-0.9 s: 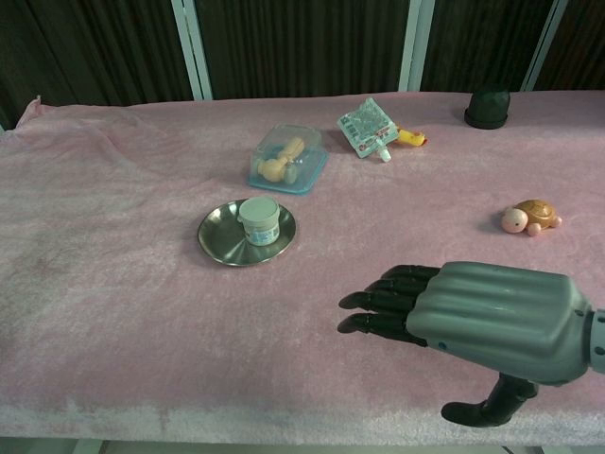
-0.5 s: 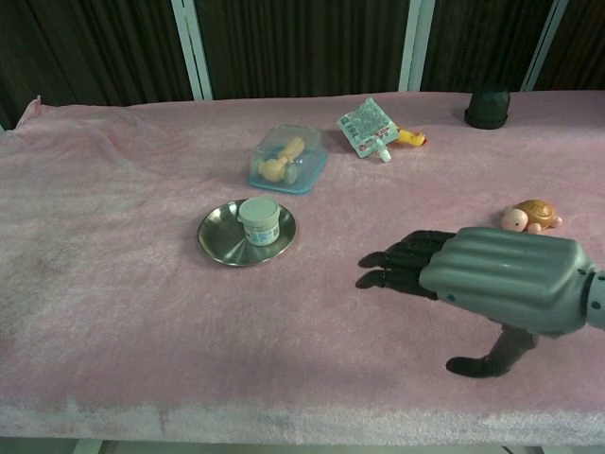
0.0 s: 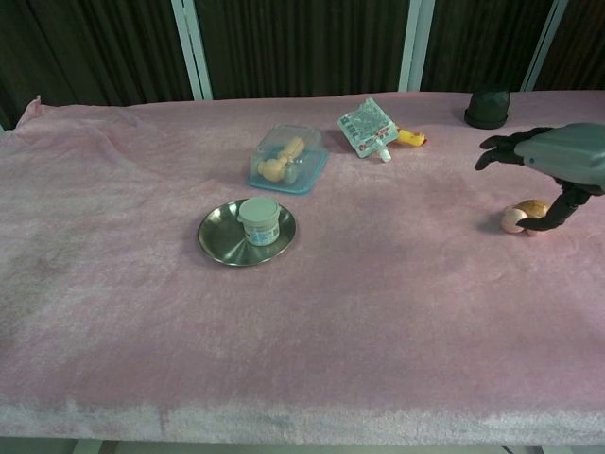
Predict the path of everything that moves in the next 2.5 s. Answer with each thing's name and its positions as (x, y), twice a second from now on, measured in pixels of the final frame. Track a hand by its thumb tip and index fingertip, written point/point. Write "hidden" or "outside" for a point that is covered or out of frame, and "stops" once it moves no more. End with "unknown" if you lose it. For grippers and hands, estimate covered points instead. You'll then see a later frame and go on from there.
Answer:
five-fingered robot hand: (517, 223)/(476, 168) (533, 223)/(504, 184) (541, 224)/(527, 197) (538, 225)/(528, 195) (534, 220)/(500, 153) outside

